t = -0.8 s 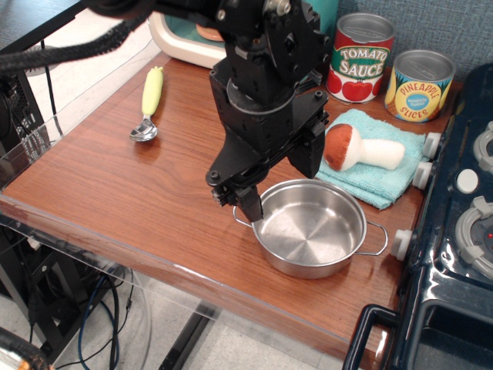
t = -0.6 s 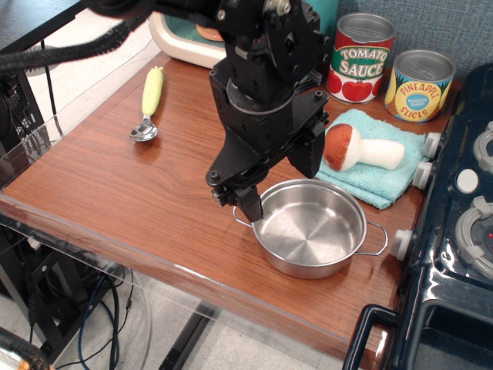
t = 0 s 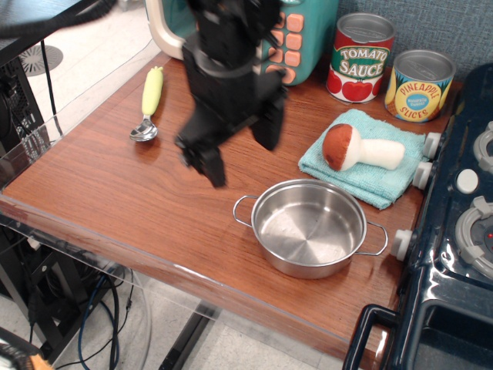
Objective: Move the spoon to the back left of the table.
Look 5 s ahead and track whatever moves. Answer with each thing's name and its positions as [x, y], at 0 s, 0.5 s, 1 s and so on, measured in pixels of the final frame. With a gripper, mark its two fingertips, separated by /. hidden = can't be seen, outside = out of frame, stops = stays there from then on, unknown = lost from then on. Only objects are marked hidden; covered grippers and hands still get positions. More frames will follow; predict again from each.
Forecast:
spoon with yellow-green handle: [149, 104] [149, 104] [149, 104] [149, 104] [149, 104] [151, 104] [153, 108] [156, 92] [195, 90] [234, 99] [253, 102]
black robot gripper: [220, 186]/[270, 149] [171, 132]/[218, 105] [143, 99]/[190, 79] [130, 100]/[177, 86] [125, 106]/[171, 96] [134, 111]/[168, 104] [141, 115]/[164, 110] [139, 100]/[163, 91] [181, 101]/[196, 87] [222, 112]/[232, 95] [242, 114]/[251, 97]

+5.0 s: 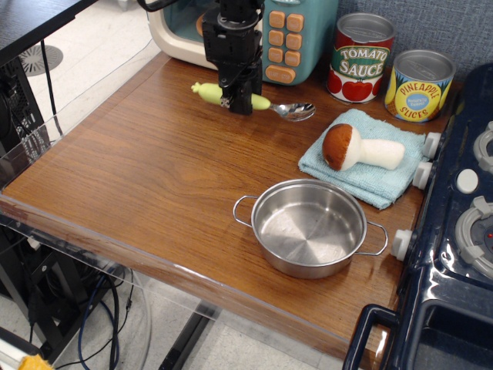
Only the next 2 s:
spoon with yellow-green handle: [253, 102] [253, 108] [252, 110] [251, 116] [251, 116]
black robot gripper: [242, 114]/[251, 97] [243, 120]/[252, 102] [241, 123]/[250, 106] [234, 126]/[252, 101] [235, 111]/[254, 86]

